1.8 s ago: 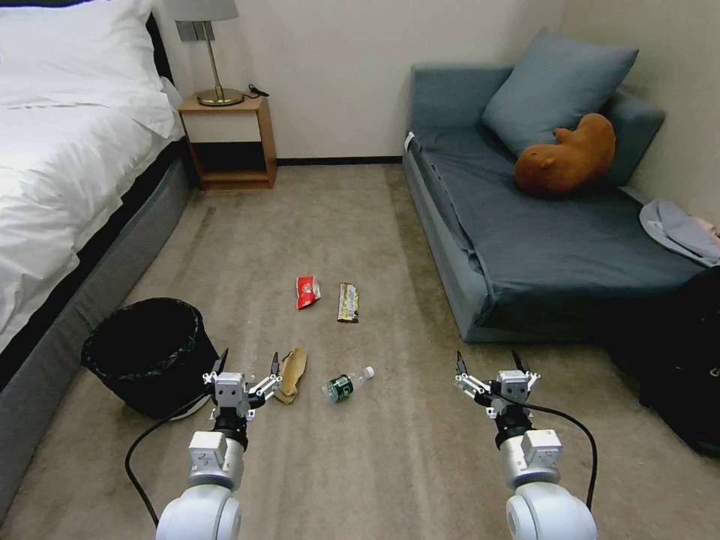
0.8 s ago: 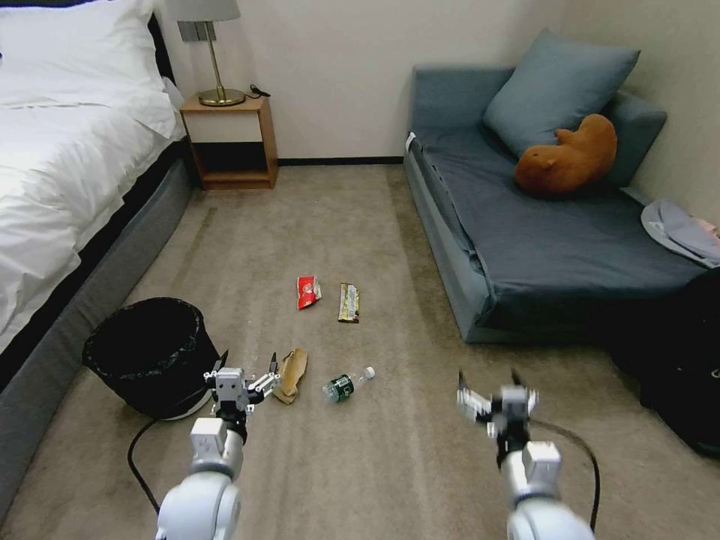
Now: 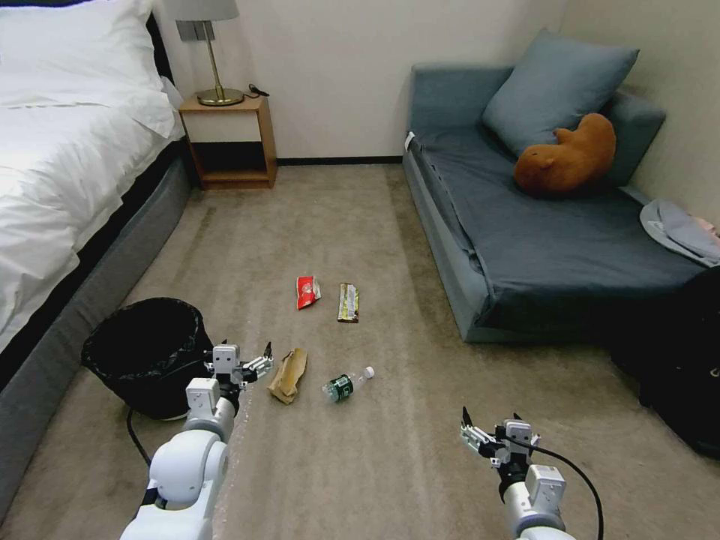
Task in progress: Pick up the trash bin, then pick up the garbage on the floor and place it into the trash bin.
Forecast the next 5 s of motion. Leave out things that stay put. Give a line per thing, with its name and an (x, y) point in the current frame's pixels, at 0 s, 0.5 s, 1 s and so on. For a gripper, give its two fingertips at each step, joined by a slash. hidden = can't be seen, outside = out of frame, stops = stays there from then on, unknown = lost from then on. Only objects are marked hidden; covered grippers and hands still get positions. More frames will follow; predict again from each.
black-lined trash bin: (151, 359) (151, 359) (151, 359) (151, 359) (151, 359) (155, 362) (160, 365) (162, 357) (158, 343) (152, 329) (148, 322)
robot's left gripper: (224, 345)/(269, 346) (150, 334)/(201, 331) (66, 335)/(124, 325) (39, 344)/(98, 332) (61, 361)/(115, 350) (84, 369)/(129, 361) (97, 363)/(115, 361) (103, 350)/(111, 349) (109, 321)/(112, 321) (104, 299)/(108, 299) (100, 289)/(104, 289)
robot's right gripper: (515, 418)/(466, 412) (507, 416)/(458, 411) (494, 403)/(447, 399) (487, 401)/(441, 396) (483, 403)/(437, 399) (483, 408)/(437, 406) (479, 408)/(433, 406) (475, 410)/(430, 409) (473, 409)/(428, 407) (469, 407)/(424, 405) (463, 405)/(419, 404)

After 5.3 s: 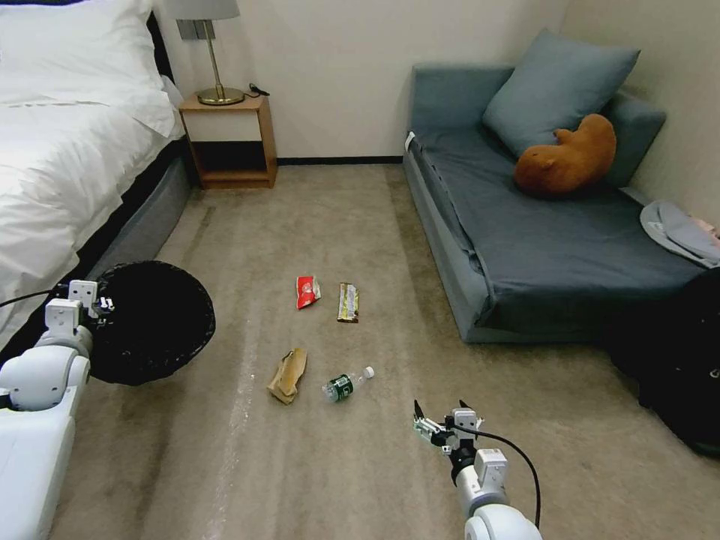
black-lined trash bin: (150, 323) (148, 328) (146, 329) (144, 330) (142, 331) (148, 337) (148, 333) (155, 342) stops
plastic bottle with green label: (348, 385) (347, 397) (346, 422) (345, 447) (344, 472) (345, 498) (345, 512) (344, 512) (344, 512) (344, 512) (341, 507)
crumpled brown paper bag: (288, 376) (287, 386) (283, 410) (279, 434) (274, 458) (272, 482) (270, 495) stops
robot's left gripper: (101, 291)/(104, 291) (99, 297)/(102, 297) (94, 296)/(97, 296) (93, 297)/(96, 298) (92, 300)/(95, 300) (99, 307)/(102, 307) (95, 303)/(98, 303) (104, 317)/(107, 317) (102, 309)/(105, 309) (107, 309)/(110, 309) (98, 312)/(101, 312)
robot's right gripper: (460, 404)/(416, 404) (456, 407)/(413, 408) (456, 410)/(412, 412) (457, 417)/(413, 421) (455, 424)/(411, 430) (439, 411)/(398, 419) (355, 426)/(323, 460) (369, 412)/(359, 457) (375, 418)/(384, 464) (358, 450)/(371, 499) (344, 464)/(360, 510)

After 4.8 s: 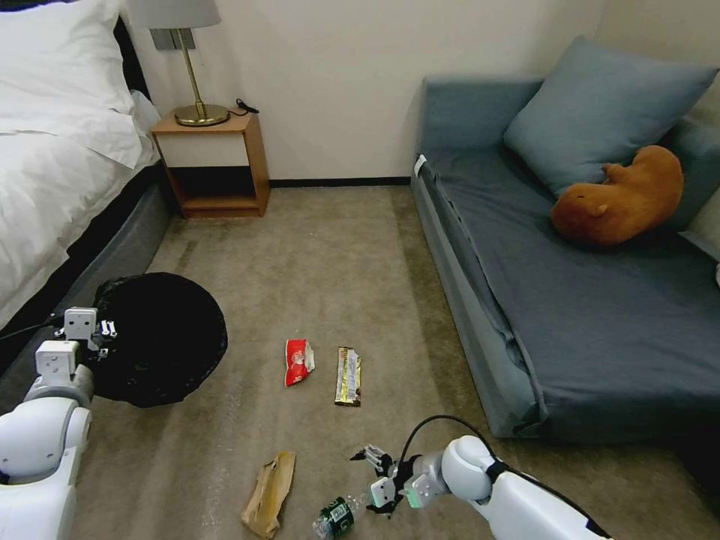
black-lined trash bin: (159, 339) (153, 340) (148, 340) (154, 336) (179, 335) (199, 334) (199, 333) (199, 332) (209, 341) (221, 353) (187, 344)
plastic bottle with green label: (344, 512) (335, 499) (335, 494) (343, 432) (285, 352) (236, 291) (226, 309) (216, 326) (202, 341) (214, 377) (186, 366)
robot's left gripper: (101, 310)/(104, 310) (97, 311)/(100, 311) (93, 311)/(96, 312) (100, 307)/(103, 307) (120, 307)/(123, 307) (150, 305)/(152, 305) (157, 301)/(160, 301) (149, 306)/(152, 306) (162, 314)/(164, 314) (174, 324)/(176, 325) (136, 317)/(139, 317)
robot's right gripper: (352, 459)/(368, 506) (333, 472)/(346, 511) (338, 485)/(342, 500) (347, 424)/(348, 427) (300, 317)/(299, 321) (245, 293)/(242, 297) (218, 304)/(214, 307) (234, 318)/(213, 341) (236, 319)/(202, 358) (241, 309)/(208, 347) (258, 324)/(229, 364)

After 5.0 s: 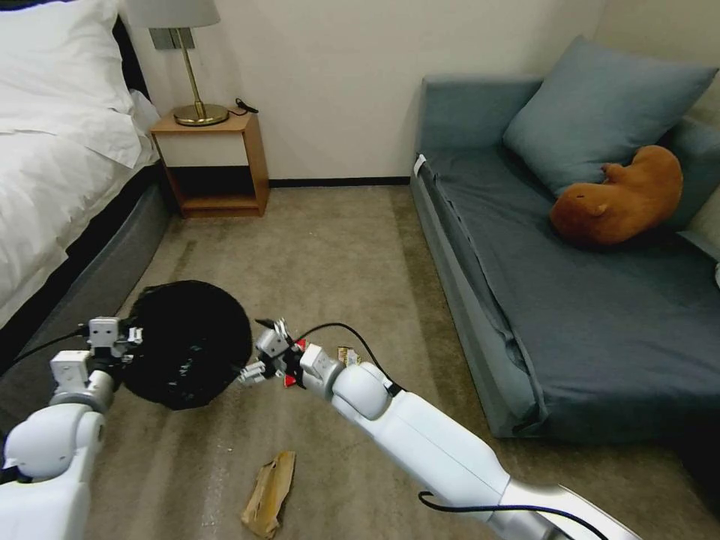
robot's left gripper: (136, 317)/(139, 317) (115, 317)/(118, 317) (122, 317)/(125, 317) (126, 310)/(129, 310) (131, 313)/(134, 313) (133, 313)/(136, 313) (134, 315)/(137, 315) (133, 318)/(136, 318) (135, 317)/(138, 317) (135, 320)/(138, 320) (141, 316)/(144, 316)
robot's right gripper: (258, 324)/(229, 364) (279, 402)/(256, 445) (288, 437)/(268, 482) (284, 458)/(264, 504) (284, 464)/(264, 512) (272, 458)/(258, 508) (258, 463)/(255, 515) (246, 453)/(251, 500) (259, 452)/(226, 495) (278, 467)/(239, 501) (296, 471)/(256, 498)

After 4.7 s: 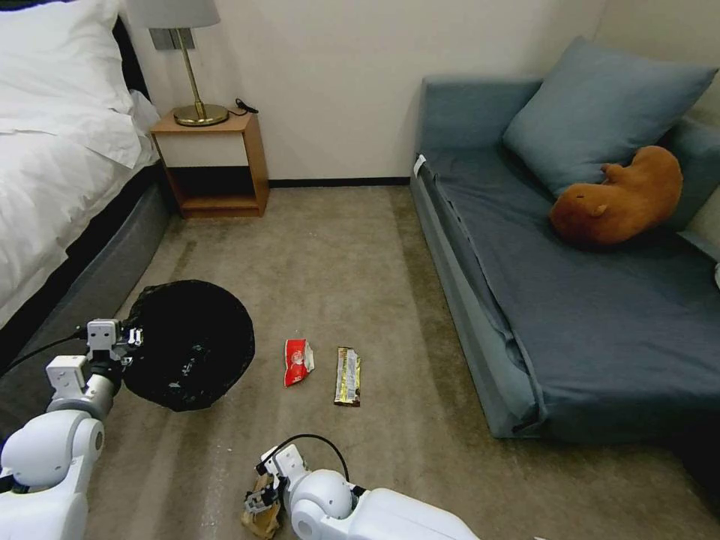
black-lined trash bin: (189, 345) (192, 346) (194, 347) (189, 347) (182, 347) (175, 347) (191, 340) (200, 335) (205, 337) (196, 338) (171, 340)
plastic bottle with green label: (190, 365) (194, 366) (197, 367) (193, 367) (186, 367) (180, 367) (193, 362) (201, 360) (204, 362) (196, 363) (175, 365)
crumpled brown paper bag: (267, 495) (259, 498) (252, 501) (266, 461) (284, 410) (303, 359) (250, 292) (197, 303) (206, 347) (212, 362) (189, 362)
robot's left gripper: (139, 316)/(141, 316) (142, 319)/(145, 319) (143, 320)/(146, 320) (142, 320)/(145, 320) (128, 323)/(131, 323) (126, 321)/(128, 320) (146, 313)/(149, 313) (150, 308)/(152, 308) (160, 311)/(162, 311) (153, 313)/(155, 313) (118, 314)/(121, 314)
robot's right gripper: (290, 465)/(251, 495) (294, 485)/(255, 513) (273, 500)/(251, 517) (266, 501)/(266, 502) (281, 447)/(281, 447) (312, 383)/(312, 383) (261, 289)/(261, 289) (197, 323)/(197, 323) (221, 336)/(212, 339) (234, 337)/(200, 347) (295, 324)/(254, 334)

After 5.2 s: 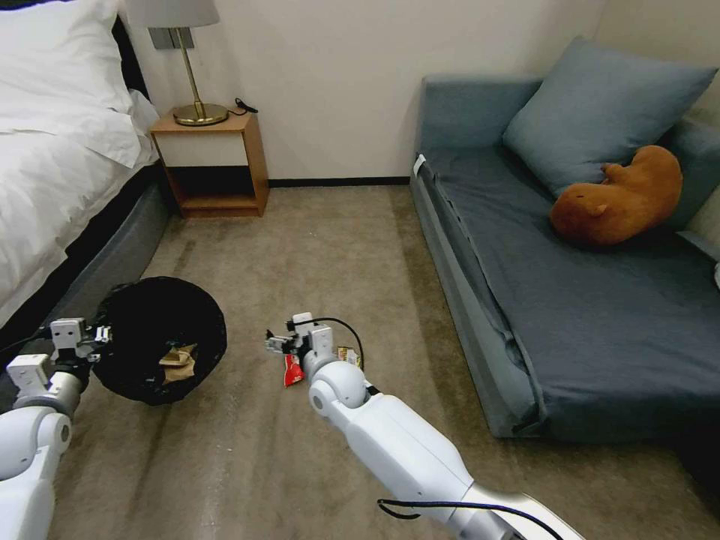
black-lined trash bin: (160, 341) (135, 342) (137, 342) (140, 342) (142, 343) stops
plastic bottle with green label: (164, 367) (143, 368) (145, 367) (147, 367) (149, 367) stops
crumpled brown paper bag: (178, 362) (155, 363) (158, 363) (160, 363) (163, 365) stops
robot's left gripper: (102, 316)/(104, 316) (77, 319)/(80, 319) (79, 315)/(82, 314) (81, 318)/(84, 318) (87, 320)/(90, 320) (87, 322)/(90, 322) (90, 326)/(93, 326) stops
robot's right gripper: (313, 325)/(274, 333) (334, 335)/(298, 343) (350, 356)/(314, 362) (351, 359)/(315, 365) (353, 362)/(317, 368) (353, 364)/(317, 371) (359, 357)/(323, 366) (362, 369)/(326, 380) (361, 375)/(325, 386) (363, 378)/(328, 389) (364, 397)/(328, 410)

